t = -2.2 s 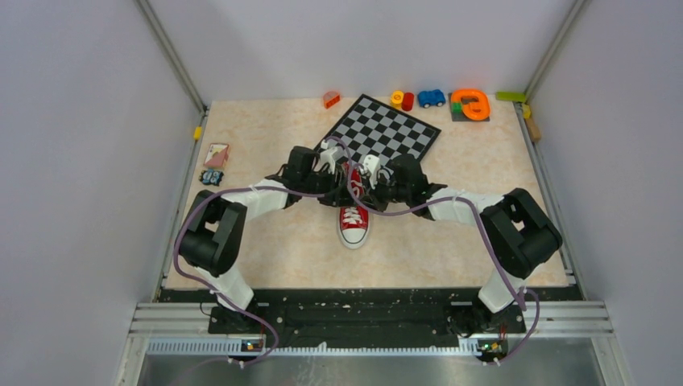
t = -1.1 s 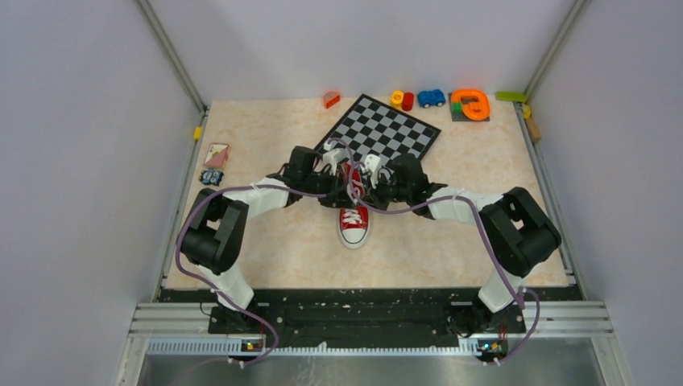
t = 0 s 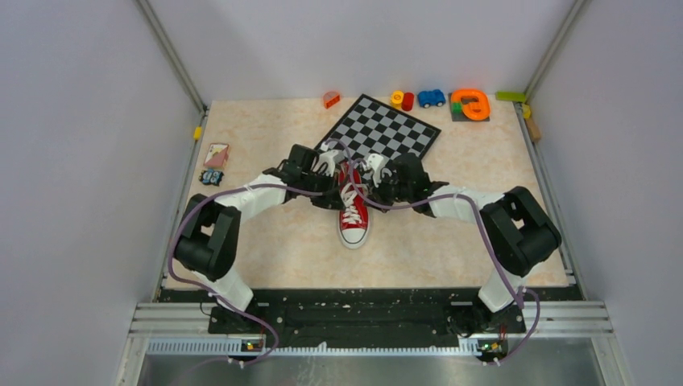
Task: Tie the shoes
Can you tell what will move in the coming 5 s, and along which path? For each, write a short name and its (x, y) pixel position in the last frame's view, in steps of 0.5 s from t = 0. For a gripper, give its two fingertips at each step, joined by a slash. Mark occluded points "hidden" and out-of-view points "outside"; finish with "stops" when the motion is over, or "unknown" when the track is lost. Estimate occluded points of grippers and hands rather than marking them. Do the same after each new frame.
robot's right gripper: (364, 202)/(364, 202) (363, 202)/(363, 201) (356, 200)/(357, 198) (353, 204)/(355, 201) (351, 203)/(353, 199) (350, 201)/(350, 199) (350, 201)/(350, 201) (350, 201)/(350, 201) (350, 201)/(350, 201) (353, 199)/(353, 199) (358, 201)/(358, 201)

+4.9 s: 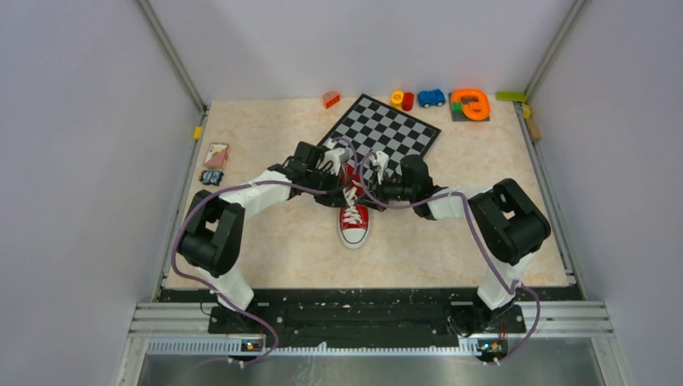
robot's left gripper: (346, 206)/(346, 206) (346, 207)/(347, 208) (343, 208)/(347, 209) (344, 208)/(347, 210) (348, 206)/(351, 207) (343, 202)/(348, 204) (347, 201)/(351, 203) (349, 198)/(350, 198) (349, 195)/(350, 195) (343, 190)/(346, 191) (351, 183)/(358, 187)

